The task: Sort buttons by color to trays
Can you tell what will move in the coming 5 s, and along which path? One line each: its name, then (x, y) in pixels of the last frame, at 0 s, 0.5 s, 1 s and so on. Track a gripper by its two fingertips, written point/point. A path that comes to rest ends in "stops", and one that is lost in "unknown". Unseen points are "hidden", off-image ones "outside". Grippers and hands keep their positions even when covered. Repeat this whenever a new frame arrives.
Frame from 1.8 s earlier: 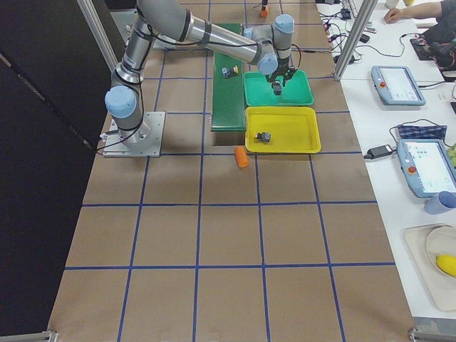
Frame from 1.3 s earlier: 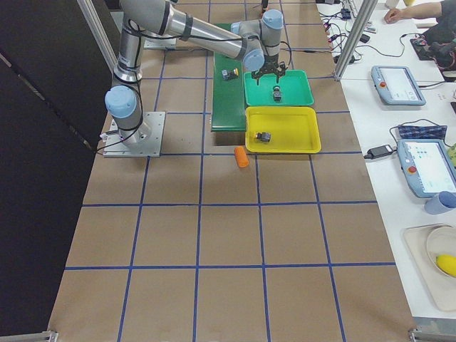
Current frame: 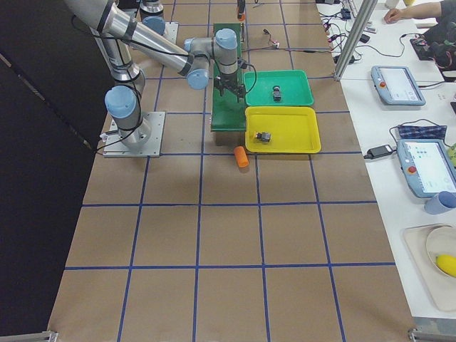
yellow push button: hidden hidden (230, 85) (230, 86) (230, 87) (235, 87) (240, 87) (251, 93) (275, 109) (277, 116) (277, 121)
orange cylinder: (241, 14) hidden hidden hidden hidden hidden hidden hidden (227, 39) hidden hidden
robot's left gripper: (239, 14)/(240, 20) (223, 25)/(224, 32) (224, 27)/(224, 34) (226, 23)/(226, 30) (227, 11)/(227, 18) outside/(224, 8) outside outside outside outside outside
robot's right gripper: (223, 96)/(239, 102) (226, 94)/(235, 104) (229, 92)/(233, 104) (230, 88)/(232, 102) (229, 82)/(230, 96) (228, 85)/(229, 98) (230, 91)/(231, 97) (251, 88)/(252, 94) (272, 108)/(275, 114) (268, 103)/(273, 116) (245, 90)/(255, 104)

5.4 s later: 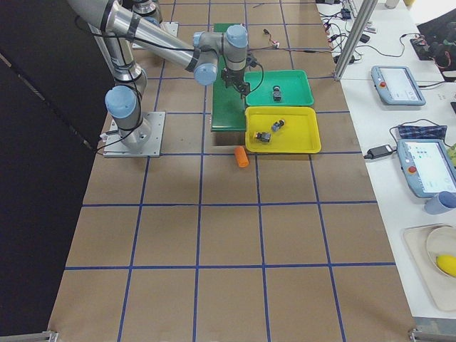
green push button: hidden hidden hidden hidden (232, 85) (241, 87) (253, 90) (264, 93) stops
robot's right gripper: (226, 89)/(240, 98) (222, 92)/(238, 97) (221, 92)/(238, 93) (222, 89)/(239, 89) (225, 87)/(239, 86) (235, 85)/(242, 84) (253, 85)/(260, 84) (256, 88)/(269, 88) (250, 72)/(268, 71) (223, 47)/(243, 46) (212, 38)/(233, 39)

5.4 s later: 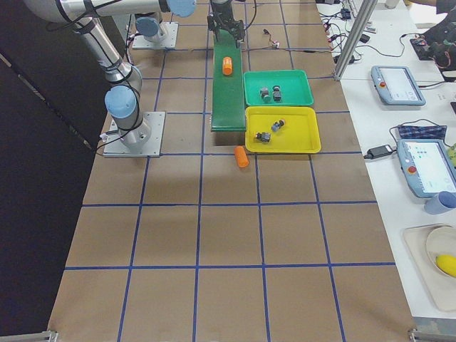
orange cylinder: (227, 66) (227, 68) (227, 71) (227, 73) (227, 75) (227, 78) (227, 80) (227, 83) (227, 85) (227, 88) (227, 90)
robot's right gripper: (222, 42)/(239, 49) (231, 42)/(236, 55) (234, 36)/(228, 51) (241, 31)/(234, 46) (242, 27)/(239, 41) stops

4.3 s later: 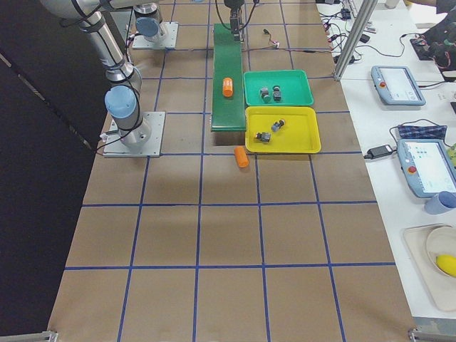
orange cylinder: (227, 87) (227, 89) (227, 92) (227, 95) (227, 97) (227, 100) (228, 102) (228, 104) (228, 107) (228, 109) (228, 112)

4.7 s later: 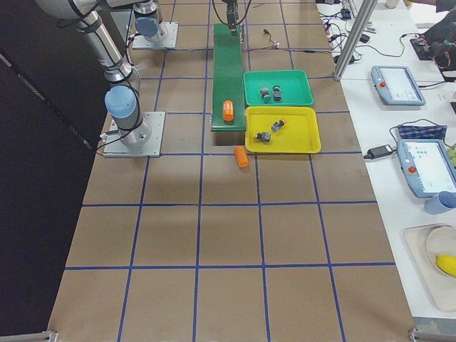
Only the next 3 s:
orange cylinder: (228, 110) (228, 113) (228, 116) (228, 118) (228, 122) (227, 133) (224, 157)

